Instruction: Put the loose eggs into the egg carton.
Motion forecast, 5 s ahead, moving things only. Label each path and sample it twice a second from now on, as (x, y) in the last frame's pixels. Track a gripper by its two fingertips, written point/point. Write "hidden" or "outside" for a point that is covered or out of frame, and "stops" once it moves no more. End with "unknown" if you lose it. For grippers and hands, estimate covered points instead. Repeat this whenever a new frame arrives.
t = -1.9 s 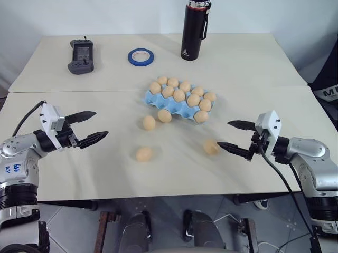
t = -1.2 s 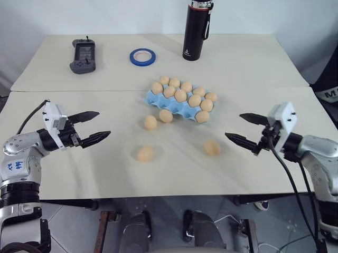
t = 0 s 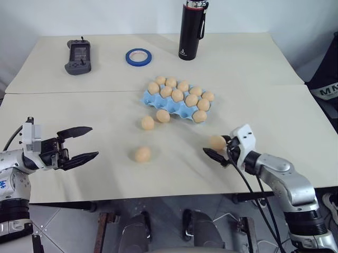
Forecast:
brown egg: (217, 142) (214, 143) (203, 98) (185, 106) (177, 109) (177, 110) (177, 110) (177, 110) (179, 109) (181, 110) (182, 110)
brown egg: (143, 154) (143, 154) (141, 154) (137, 155) (136, 155) (136, 155) (136, 155) (137, 154) (139, 154) (125, 128) (133, 95)
brown egg: (147, 123) (147, 123) (145, 123) (141, 124) (139, 124) (140, 124) (140, 123) (140, 123) (142, 122) stops
brown egg: (163, 116) (163, 116) (160, 116) (155, 116) (154, 116) (154, 116) (154, 116) (155, 116) (156, 115) (159, 115) (160, 115)
blue egg carton: (177, 101) (177, 101) (175, 100) (170, 99) (168, 99) (169, 99) (169, 99) (169, 99) (171, 99) (173, 99) (174, 100)
left gripper: (93, 129)/(99, 152) (91, 126)/(99, 150) (91, 124)/(100, 148) (89, 133)/(97, 157) (88, 138)/(96, 163) (91, 138)/(100, 163) (100, 136)/(115, 159) (124, 138)/(142, 157) (135, 145)/(148, 154) (123, 122)/(136, 130) (132, 89)/(144, 99)
right gripper: (219, 137)/(203, 148) (212, 137)/(203, 144) (201, 91)/(189, 99) (183, 97)/(171, 105) (179, 99)/(166, 113) (192, 114)/(182, 134) (204, 129)/(199, 152) (207, 131)/(204, 155) (208, 130)/(204, 154) (209, 129)/(204, 152) (209, 128)/(203, 151)

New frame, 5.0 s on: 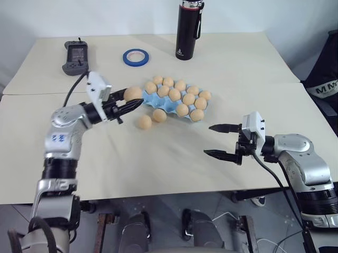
brown egg: (133, 95) (161, 96) (166, 102) (170, 105) stops
brown egg: (145, 122) (145, 122) (145, 122) (144, 122) (145, 122) (146, 122) (146, 119) (148, 114) stops
left gripper: (132, 89)/(144, 99) (158, 92)/(169, 101) (162, 88)/(174, 102) (159, 88)/(171, 104) (130, 101)/(144, 119) (102, 115)/(118, 135) (117, 111)/(129, 126) (134, 115)/(141, 122) (142, 115)/(146, 120) (135, 110)/(144, 122) (136, 102)/(147, 118)
right gripper: (209, 128)/(203, 151) (215, 124)/(207, 148) (219, 122)/(208, 144) (221, 119)/(209, 140) (220, 117)/(209, 139) (220, 115)/(209, 137) (218, 115)/(207, 137) (218, 117)/(207, 138) stops

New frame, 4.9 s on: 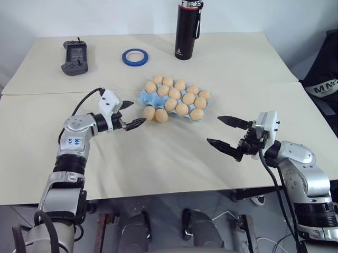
brown egg: (149, 113) (148, 112) (145, 108) (151, 95) (157, 95) (157, 100) (153, 100) (155, 99) (156, 98) (157, 96) (159, 95)
left gripper: (134, 102)/(146, 119) (141, 103)/(152, 115) (142, 101)/(152, 110) (147, 89)/(157, 98) (152, 83)/(165, 95) (149, 82)/(164, 96) (122, 100)/(135, 117) (110, 117)/(124, 135) (137, 112)/(150, 128) (159, 105)/(173, 117) (162, 103)/(174, 112)
right gripper: (217, 118)/(206, 139) (218, 120)/(207, 140) (219, 122)/(208, 142) (219, 121)/(208, 142) (222, 122)/(209, 142) (229, 112)/(214, 132) (231, 114)/(217, 133) (230, 117)/(216, 135) (229, 118)/(216, 137) (230, 120)/(217, 139) (230, 121)/(217, 139)

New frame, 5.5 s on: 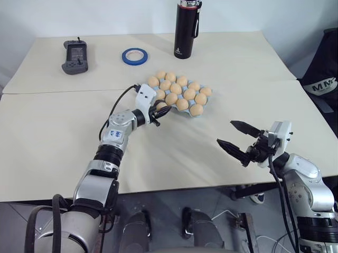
brown egg: (162, 109) (155, 102) (151, 103) (148, 104) (150, 115) (148, 126) (149, 135) (151, 135) (147, 113) (147, 81) (144, 76)
left gripper: (163, 101)/(172, 106) (156, 90)/(165, 95) (150, 85)/(161, 89) (144, 80)/(157, 84) (145, 91)/(159, 98) (147, 106)/(162, 117) (151, 119)/(165, 133) (151, 127)/(163, 140) (145, 107)/(157, 114) (143, 76)/(155, 80) (139, 72)/(152, 74)
right gripper: (230, 121)/(217, 139) (230, 123)/(217, 140) (230, 123)/(217, 141) (230, 124)/(217, 142) (230, 125)/(217, 143) (230, 127)/(217, 144) (230, 127)/(217, 145) (230, 128)/(217, 145) (231, 126)/(218, 144) (231, 125)/(217, 143) (232, 128)/(218, 145)

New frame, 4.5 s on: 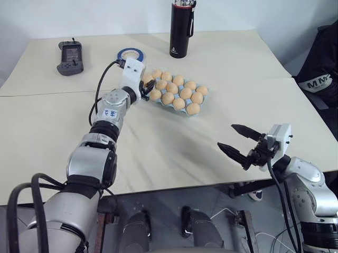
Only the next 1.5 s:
brown egg: (147, 81) (144, 76) (144, 91) (143, 91)
left gripper: (143, 76)/(155, 80) (139, 72)/(152, 74) (137, 74)/(156, 79) (137, 69)/(157, 74)

